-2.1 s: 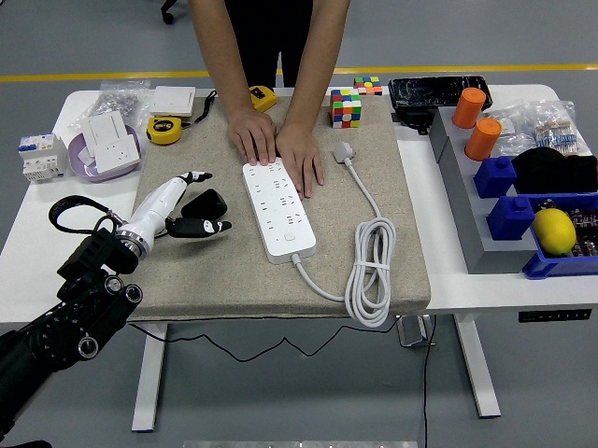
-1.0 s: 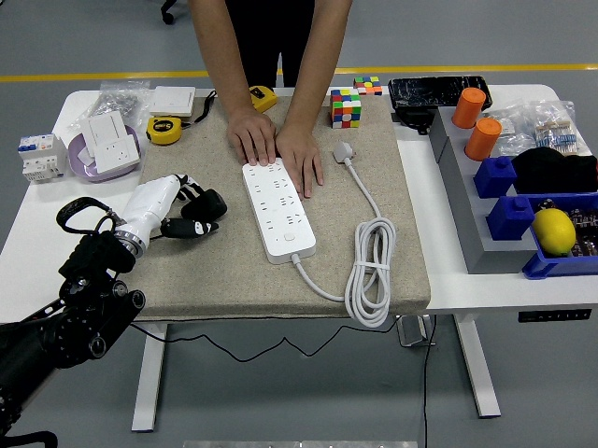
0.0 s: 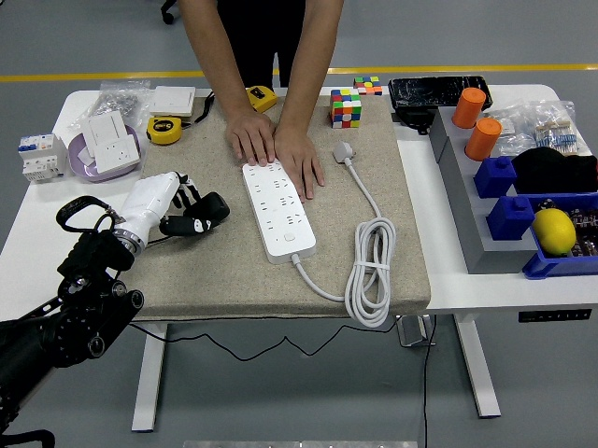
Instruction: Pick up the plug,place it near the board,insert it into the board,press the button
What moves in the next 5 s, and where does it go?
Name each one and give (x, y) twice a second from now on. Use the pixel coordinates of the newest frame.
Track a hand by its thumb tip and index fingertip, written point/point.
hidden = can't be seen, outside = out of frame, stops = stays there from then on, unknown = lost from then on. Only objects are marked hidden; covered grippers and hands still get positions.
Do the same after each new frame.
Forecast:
black power adapter plug: (207, 210) (211, 201) (247, 189) (249, 196) (244, 199) (248, 192) (255, 195) (252, 200) (249, 201) (246, 205) (245, 208)
white and black robot hand: (214, 224)/(200, 201) (221, 215)/(205, 191) (255, 205)/(242, 176) (256, 212)/(246, 183) (250, 214)/(241, 186) (255, 207)/(243, 179) (262, 210)/(250, 183) (260, 214)/(248, 188) (256, 215)/(243, 189) (253, 219)/(241, 192) (251, 223)/(239, 195)

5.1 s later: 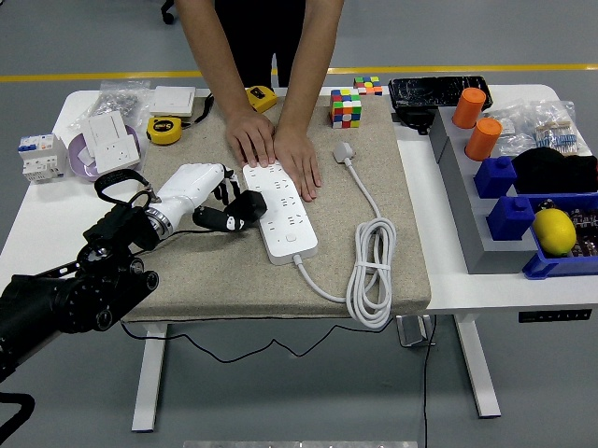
white and black robot hand: (250, 224)/(238, 196) (251, 224)/(241, 194) (264, 209)/(251, 164) (236, 127)/(218, 99) (206, 132)/(192, 113) (216, 187)/(206, 171) (239, 220)/(230, 204) (247, 214)/(238, 198) (254, 215)/(242, 199) (259, 218)/(244, 201) (265, 219)/(249, 197)

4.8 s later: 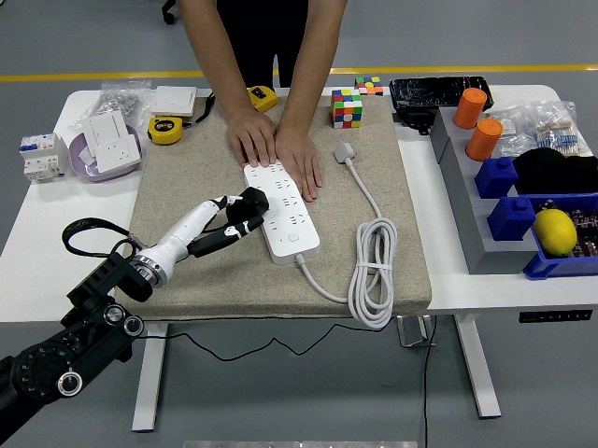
white and black robot hand: (262, 219)/(247, 200) (271, 219)/(251, 194) (280, 227)/(260, 195) (281, 233)/(263, 198) (287, 231)/(274, 195) (285, 234)/(269, 195) (297, 241)/(286, 204) (298, 242)/(287, 205) (300, 233)/(288, 196) (292, 201)/(281, 166) (257, 236)/(250, 202)

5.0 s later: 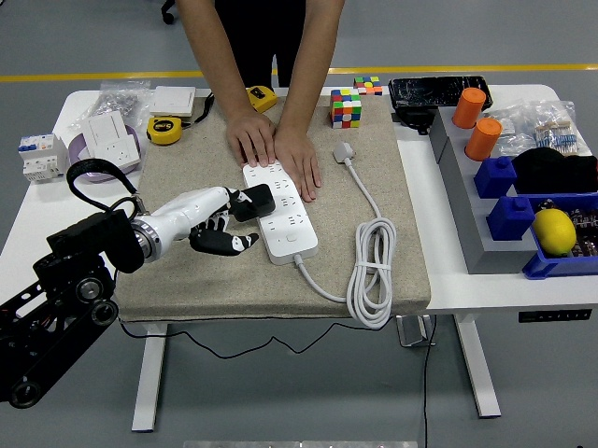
white and black robot hand: (257, 236)/(250, 202) (256, 251)/(274, 220) (269, 270)/(288, 242) (273, 264)/(292, 236) (272, 263)/(292, 238) (273, 263)/(292, 238) (276, 259)/(295, 231) (291, 233)/(303, 197) (297, 236)/(298, 165) (288, 257)/(302, 194) (275, 262)/(296, 230)

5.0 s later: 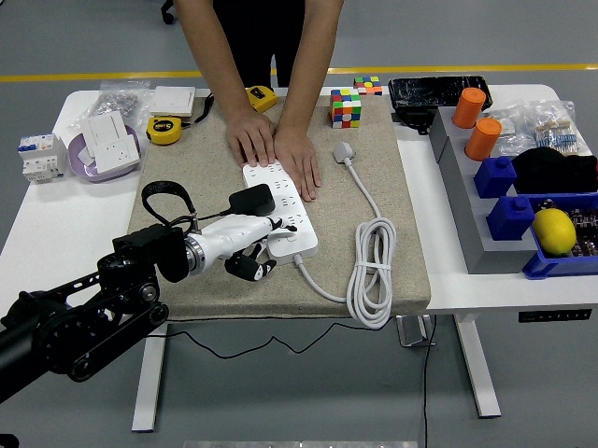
white and black robot hand: (275, 262)/(296, 230) (271, 271)/(293, 237) (270, 268)/(294, 233) (277, 239)/(297, 210) (280, 140)/(281, 103) (246, 166)/(231, 119) (253, 206)/(249, 157) (263, 214)/(264, 165) (256, 222)/(256, 185) (255, 218)/(249, 188) (253, 218)/(246, 189)

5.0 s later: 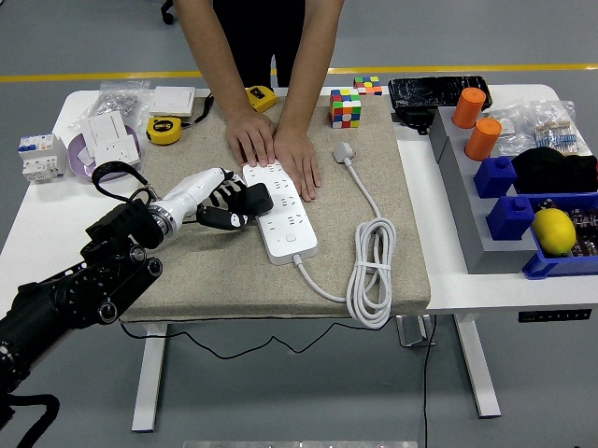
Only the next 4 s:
black power adapter plug: (249, 201) (243, 185) (209, 198) (207, 215) stops
white and black robot hand: (253, 218)/(246, 189) (246, 202)/(237, 173) (214, 216)/(204, 187) (213, 229)/(202, 199) (220, 217)/(203, 187) (174, 121)/(169, 114) (79, 100)/(125, 108) (14, 175)/(56, 130) (1, 195)/(46, 148)
human hand on the left: (274, 141)/(271, 162) (274, 141)/(271, 162) (274, 141)/(271, 162) (228, 39)/(230, 56) outside outside outside outside outside
human hand on the right: (279, 161)/(300, 193) (279, 161)/(300, 193) (279, 161)/(300, 193) (287, 86)/(311, 107) (396, 20)/(401, 23) (365, 22)/(369, 28) (325, 14)/(330, 22) (314, 9)/(319, 17) (312, 10)/(317, 19)

